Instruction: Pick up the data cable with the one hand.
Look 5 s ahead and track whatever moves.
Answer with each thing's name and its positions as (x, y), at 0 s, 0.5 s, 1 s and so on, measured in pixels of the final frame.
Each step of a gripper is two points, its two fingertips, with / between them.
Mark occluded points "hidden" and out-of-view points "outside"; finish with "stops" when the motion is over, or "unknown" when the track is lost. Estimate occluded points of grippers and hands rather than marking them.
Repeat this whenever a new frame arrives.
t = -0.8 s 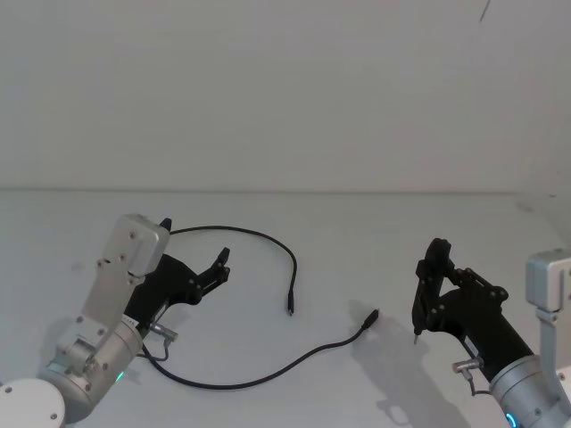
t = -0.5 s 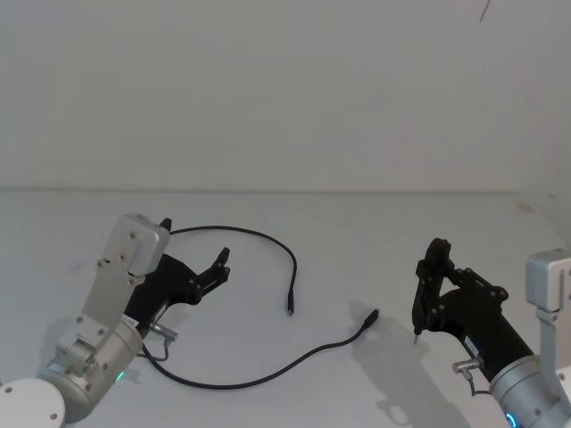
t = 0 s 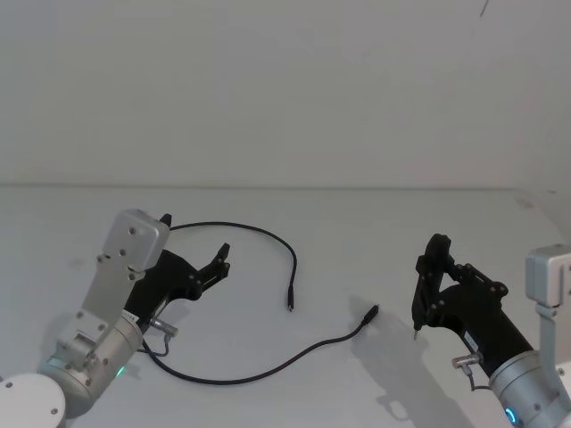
black electric screwdriver: (428, 285) (428, 285) (428, 285) (428, 285) (428, 285) (428, 285) (428, 285) (428, 285) (428, 285) (428, 285) (445, 241)
robot's left gripper: (171, 218)/(228, 249) (174, 218)/(230, 250) (198, 230)/(250, 266) (241, 260)/(285, 303) (286, 302)/(327, 345) (313, 334)/(354, 375) (316, 337)/(359, 377) (322, 344)/(356, 374) (331, 353)/(345, 365) (335, 358)/(338, 360) (335, 346)/(337, 348)
robot's right gripper: (424, 261)/(441, 256) (424, 261)/(441, 256) (424, 261)/(441, 256) (424, 260)/(441, 256) (424, 261)/(441, 256) (424, 260)/(441, 256) (424, 261)/(441, 256) (424, 261)/(441, 256) (424, 260)/(441, 256) (424, 259)/(442, 255) (444, 208)/(462, 204)

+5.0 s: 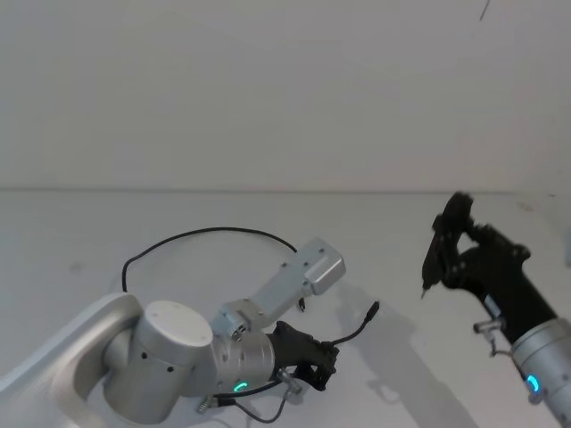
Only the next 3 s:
black data cable: (240, 312) (243, 306) (244, 299) (245, 297) (246, 299) stops
black electric screwdriver: (445, 241) (461, 185) (462, 169) (457, 169) (452, 177) (447, 185) (443, 189)
robot's left gripper: (335, 346)/(337, 348) (338, 323)/(341, 326) (341, 310)/(343, 314) (341, 307)/(344, 310) stops
robot's right gripper: (444, 208)/(462, 204) (463, 154)/(480, 152) (464, 142)/(480, 141) (458, 144)/(474, 143) (450, 152)/(465, 152) (446, 158)/(461, 157) (445, 159)/(461, 158)

